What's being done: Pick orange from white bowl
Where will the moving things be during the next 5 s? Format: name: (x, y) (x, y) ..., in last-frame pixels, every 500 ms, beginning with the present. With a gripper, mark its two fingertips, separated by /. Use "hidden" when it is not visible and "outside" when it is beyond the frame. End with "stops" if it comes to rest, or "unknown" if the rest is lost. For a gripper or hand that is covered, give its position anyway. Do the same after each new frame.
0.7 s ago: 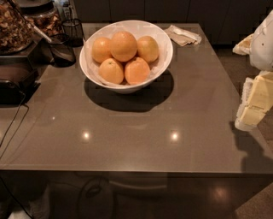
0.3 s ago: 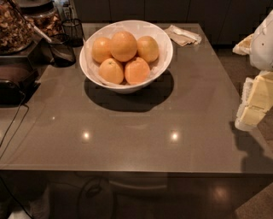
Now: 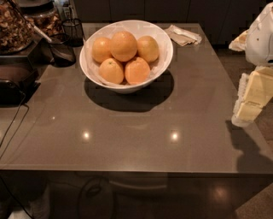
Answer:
robot gripper: (239, 123)/(230, 47) (224, 111)/(214, 38) (209, 98)/(202, 29) (192, 80)/(186, 17) (167, 56)/(162, 0) (160, 51)/(157, 1) (153, 46)/(152, 1) (147, 42)/(146, 2) (139, 42)/(139, 6) (131, 46)/(131, 12) (127, 53)/(127, 20)

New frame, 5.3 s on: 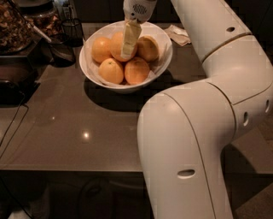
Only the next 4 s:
orange: (124, 46) (124, 46) (124, 46) (124, 46) (123, 45) (124, 41) (127, 29) (127, 33) (127, 38)
robot gripper: (125, 57)/(126, 24) (124, 60)/(126, 28) (124, 61)/(125, 31) (123, 61)/(125, 33) (122, 60)/(124, 33) (123, 56)/(125, 28) (128, 47)/(128, 15) (128, 53)/(128, 17) (127, 58)/(127, 21)

